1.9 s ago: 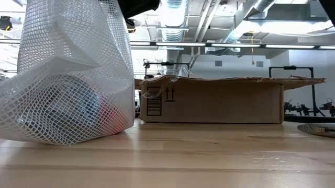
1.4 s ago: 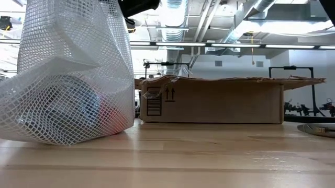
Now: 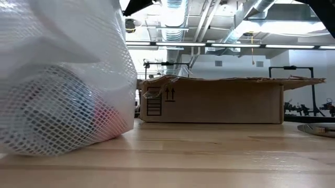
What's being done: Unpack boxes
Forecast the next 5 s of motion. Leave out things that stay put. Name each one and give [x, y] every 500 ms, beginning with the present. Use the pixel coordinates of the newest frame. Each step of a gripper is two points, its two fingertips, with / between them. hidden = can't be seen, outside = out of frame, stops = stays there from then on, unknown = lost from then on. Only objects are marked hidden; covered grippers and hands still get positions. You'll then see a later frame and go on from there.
white mesh pouch with items inside: [57, 70] [56, 70] [55, 70] [47, 74] [35, 80] [25, 85] [23, 84] [20, 90] stops
right gripper: [86, 26]/[79, 16] outside outside outside outside [22, 33]/[4, 15] [48, 92]/[54, 77] [42, 104]/[35, 93] [74, 37]/[65, 29] [155, 19]/[159, 17] [180, 35]/[189, 32]

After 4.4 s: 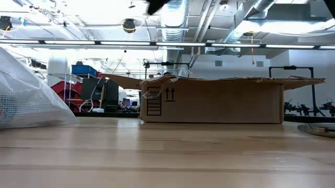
brown cardboard box: [212, 100] [212, 100] [212, 100] [212, 100] [214, 100] [217, 101] [211, 86] [192, 45] [213, 37] [220, 40] [211, 43]
left gripper: outside outside outside [145, 52]/[150, 53] [147, 69]/[151, 69] [150, 90]/[154, 89] [151, 79]/[155, 79] [152, 22]/[156, 23] outside outside outside
right gripper: [149, 15]/[152, 14] [180, 35]/[189, 32] outside outside outside outside outside outside outside outside outside

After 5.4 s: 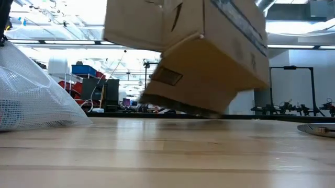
brown cardboard box: [202, 46] [243, 8] [238, 9] [220, 26] [212, 42] [188, 70] [215, 76] [208, 87] [203, 101] [202, 100] [200, 98]
left gripper: outside outside outside outside [165, 10]/[169, 6] [170, 29]/[178, 15] [161, 53]/[167, 42] [152, 27]/[153, 13] [166, 32]/[168, 18] [183, 50]/[188, 38] [175, 48]/[180, 36]
right gripper: outside outside outside outside outside outside [217, 14]/[220, 18] [207, 31]/[211, 35] [213, 42]/[219, 44] [226, 60]/[234, 62] [232, 61]/[238, 63]

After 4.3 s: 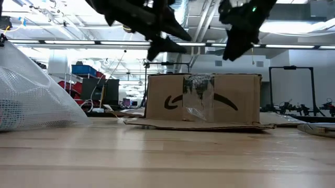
white mesh pouch with items inside: [23, 92] [22, 92] [20, 93] [18, 93] [16, 91] [14, 89] [14, 85] stops
brown cardboard box: [203, 101] [201, 99] [199, 97] [198, 95] [206, 94] [214, 93] [215, 93] [208, 94] stops
left gripper: [187, 51]/[192, 39] [178, 49]/[183, 37] [169, 47]/[174, 34] [160, 46]/[165, 33] [150, 50]/[155, 41] [139, 55]/[144, 49] [133, 65]/[141, 62] [137, 73]/[144, 70] [153, 47]/[159, 42] [148, 46]/[154, 39] [146, 45]/[153, 37]
right gripper: [224, 59]/[232, 61] [229, 61]/[236, 62] [235, 62]/[240, 64] [241, 64]/[246, 65] [250, 64]/[256, 65] [259, 65]/[265, 66] [265, 80]/[271, 81] [269, 77]/[275, 78] [260, 57]/[266, 58] [281, 19]/[310, 33] outside

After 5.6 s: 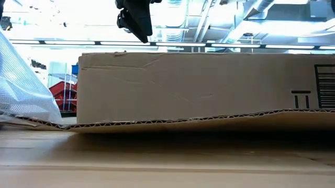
left gripper: [145, 43]/[152, 35] [144, 42]/[150, 33] [157, 27]/[158, 18] outside outside outside outside outside outside outside outside

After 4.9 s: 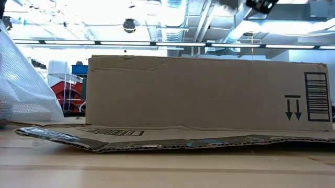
gray utility knife: [223, 1] [215, 2] [219, 1] [207, 3] hidden hidden hidden hidden hidden hidden hidden

